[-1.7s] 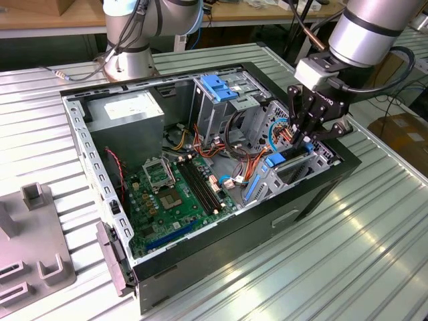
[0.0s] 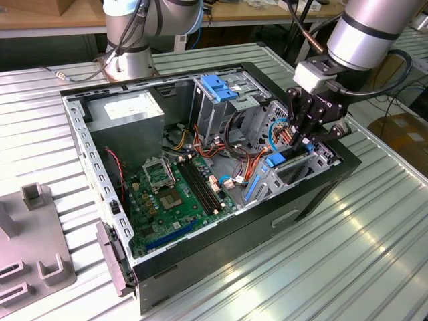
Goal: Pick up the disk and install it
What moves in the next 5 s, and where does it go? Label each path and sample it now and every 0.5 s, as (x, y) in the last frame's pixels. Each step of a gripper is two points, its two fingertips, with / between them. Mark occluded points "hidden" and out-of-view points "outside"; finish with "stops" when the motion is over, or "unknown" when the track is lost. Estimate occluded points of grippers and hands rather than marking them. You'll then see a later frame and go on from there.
gripper: (295, 143)/(298, 145) (295, 142)/(298, 146) (295, 140)/(300, 145) (296, 140)/(300, 144) (298, 142)/(298, 142) (298, 142)/(298, 142) (298, 142)/(298, 142) (298, 142)/(298, 142) (301, 136)/(301, 136) (307, 127)/(307, 127) (312, 117)/(312, 117)

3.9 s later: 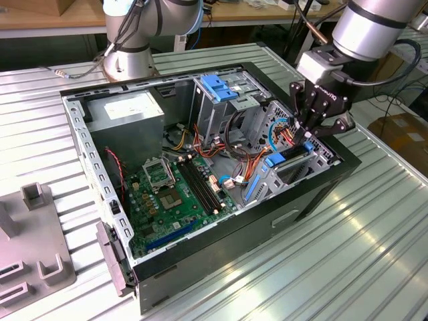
gripper: (300, 138)/(300, 138) (306, 129)/(306, 129) (311, 119)/(311, 119) (316, 111)/(316, 111) (318, 106)/(318, 106) (312, 107)/(313, 107) (307, 111)/(307, 111) (303, 113)/(303, 113) (296, 110)/(296, 110) (295, 112)/(295, 112) (294, 113)/(295, 114)

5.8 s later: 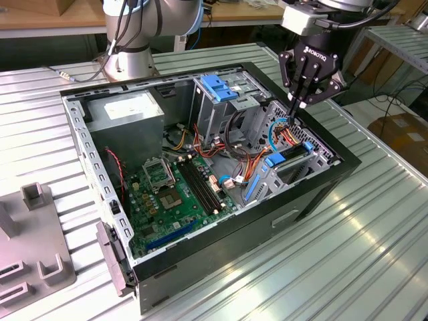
gripper: (293, 113)/(296, 115) (293, 113)/(296, 115) (293, 113)/(296, 115) (292, 115)/(295, 118) (290, 117)/(296, 121) (289, 119)/(295, 123) (291, 120)/(293, 122) (292, 122)/(295, 123) (293, 125)/(295, 127) (291, 128)/(293, 130) (289, 130)/(291, 132)

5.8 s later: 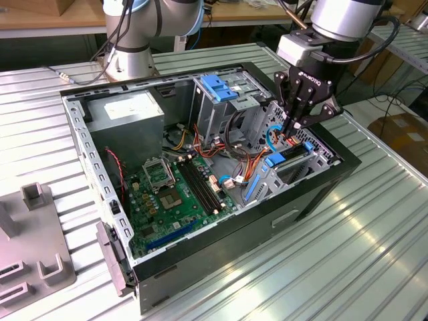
gripper: (288, 131)/(290, 133) (288, 131)/(290, 133) (288, 131)/(290, 133) (289, 132)/(292, 135) (291, 134)/(294, 136) (290, 135)/(292, 137) (288, 134)/(291, 137) (289, 136)/(291, 138) (288, 137)/(290, 139) (288, 138)/(290, 140) (291, 141)/(294, 144)

